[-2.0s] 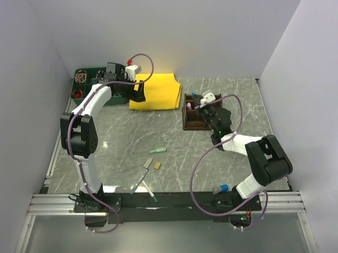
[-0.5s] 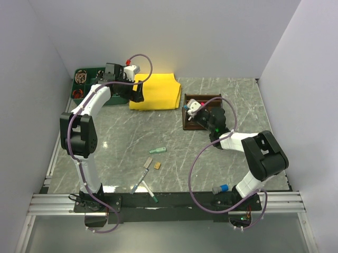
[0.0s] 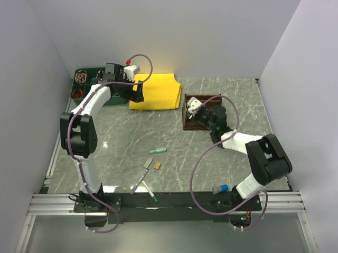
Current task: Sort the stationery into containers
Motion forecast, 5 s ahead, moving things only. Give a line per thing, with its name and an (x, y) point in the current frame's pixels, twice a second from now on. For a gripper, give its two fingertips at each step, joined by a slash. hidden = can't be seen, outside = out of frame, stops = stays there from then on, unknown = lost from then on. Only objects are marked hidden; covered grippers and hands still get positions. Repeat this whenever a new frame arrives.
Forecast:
white marker with green cap: (150, 191) (150, 191) (150, 191) (150, 191) hidden hidden hidden hidden hidden (192, 111) (198, 109)
robot's left gripper: (131, 95)/(144, 100) (115, 85)/(130, 90) (104, 97)/(119, 100) (98, 118)/(112, 118) (96, 121)/(110, 120) (94, 119)/(108, 118) (93, 119)/(108, 118) (93, 118)/(108, 117) (114, 115)/(127, 118) (124, 120)/(135, 126) (118, 123)/(130, 130)
robot's right gripper: (187, 110)/(191, 104) (178, 120)/(181, 107) (170, 150)/(161, 143) (169, 178)/(159, 178) (155, 188)/(148, 188) (157, 194)/(150, 195) (154, 195)/(149, 196) (152, 190)/(152, 190) (140, 122)/(140, 122) (180, 111)/(180, 111) (195, 110)/(195, 110)

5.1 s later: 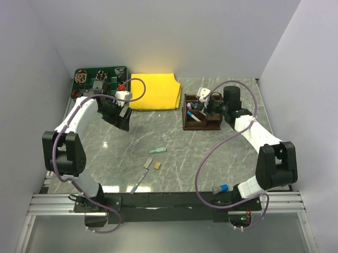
white marker with green cap: (199, 109) (199, 108) (197, 108) (196, 113) stops
robot's left gripper: (116, 123)/(129, 130) (113, 124)/(126, 131) (114, 122)/(127, 128) (114, 122)/(127, 128) (113, 122)/(126, 129) (112, 122)/(126, 128) (108, 119)/(123, 126) (93, 124)/(110, 126) (93, 118)/(110, 118) stops
robot's right gripper: (196, 107)/(196, 107) (196, 106)/(196, 106) (194, 106)/(194, 106) (192, 111)/(192, 111) (192, 113)/(192, 113) (192, 117)/(193, 111) (191, 122)/(192, 111) (153, 156)/(146, 148) (144, 191)/(138, 187) (138, 190)/(133, 186) (137, 189)/(133, 186)

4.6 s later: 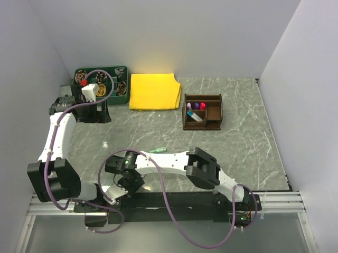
robot's left gripper: (94, 119)/(110, 120) (93, 120)/(110, 120) (94, 116)/(110, 116) (118, 117)/(132, 124) (123, 106)/(137, 113) (125, 113)/(138, 119) (127, 116)/(140, 123) (125, 118)/(138, 125) (124, 118)/(137, 125) (124, 117)/(137, 123) (129, 129)/(142, 139)
robot's right gripper: (138, 190)/(133, 186) (137, 188)/(134, 186) (140, 181)/(139, 180) (163, 107)/(164, 105) (190, 108)/(191, 107) (190, 107)/(190, 106) (191, 103)/(191, 102) (190, 108)/(190, 107) (191, 113)/(191, 112) (192, 115)/(194, 107) (193, 116)/(197, 104)

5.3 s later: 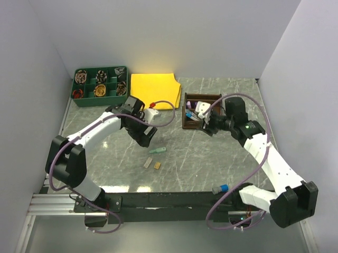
mint green highlighter: (158, 151) (158, 151) (158, 151) (158, 151) (158, 151) (157, 150) (156, 150) (155, 150) (167, 140) (189, 129) (207, 129)
robot's left gripper: (138, 135)/(148, 146) (113, 126)/(128, 129) (105, 128)/(120, 129) (106, 130)/(121, 130) (106, 130)/(121, 131) (105, 130)/(120, 130) (105, 130)/(120, 131) (106, 131)/(121, 131) (107, 130)/(122, 130) (113, 120)/(127, 120) (118, 117)/(132, 117)
robot's right gripper: (197, 127)/(200, 119) (185, 140)/(186, 130) (171, 141)/(171, 132) (167, 153)/(166, 143) (164, 154)/(162, 145) (164, 153)/(162, 147) (163, 152)/(162, 147) (162, 150)/(162, 148) (165, 148)/(165, 146) (192, 132)/(194, 132) (209, 135)/(211, 135)

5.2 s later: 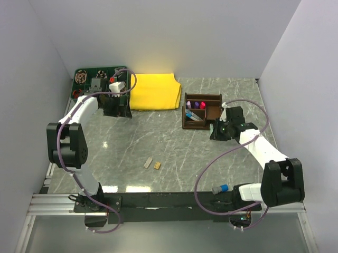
mint green highlighter: (212, 130) (213, 127) (215, 123) hidden hidden (213, 124) (213, 124) hidden hidden (213, 124) hidden
robot's left gripper: (118, 116)/(132, 117) (117, 116)/(131, 117) (117, 117)/(131, 118) (117, 119)/(131, 120) (116, 119)/(130, 120) (116, 119)/(130, 120) (116, 120)/(130, 121) (122, 128)/(136, 132) (136, 138)/(147, 146) (139, 152)/(149, 161) (114, 141)/(128, 142)
robot's right gripper: (211, 138)/(213, 138) (213, 136)/(215, 136) (214, 127)/(216, 128) (215, 126)/(217, 126) (214, 125)/(216, 126) (212, 125)/(218, 126) (215, 123)/(216, 123) (207, 134)/(213, 132) (211, 143)/(213, 140) (203, 154)/(205, 145) (182, 148)/(180, 138)

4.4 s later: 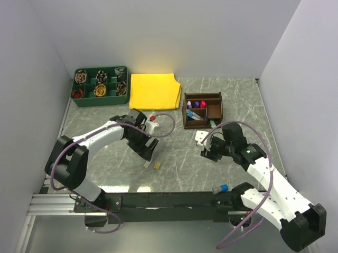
grey-beige rectangular eraser: (148, 162) (148, 162) (148, 162) (148, 162) (148, 162) (148, 162) (148, 162) (148, 162) (148, 162) (162, 152) (192, 129)
robot's left gripper: (140, 151)/(150, 160) (120, 143)/(134, 146) (93, 138)/(109, 135) (87, 137)/(103, 133) (88, 138)/(104, 133) (89, 138)/(105, 133) (90, 139)/(106, 134) (92, 140)/(107, 135) (92, 140)/(107, 135) (95, 127)/(109, 124) (110, 97)/(124, 98)
robot's right gripper: (203, 154)/(205, 144) (189, 152)/(187, 142) (157, 149)/(150, 143) (157, 156)/(150, 153) (156, 159)/(148, 155) (153, 160)/(147, 156) (153, 160)/(148, 157) (153, 161)/(149, 158) (152, 161)/(149, 160) (162, 155)/(161, 152) (195, 134)/(197, 132)

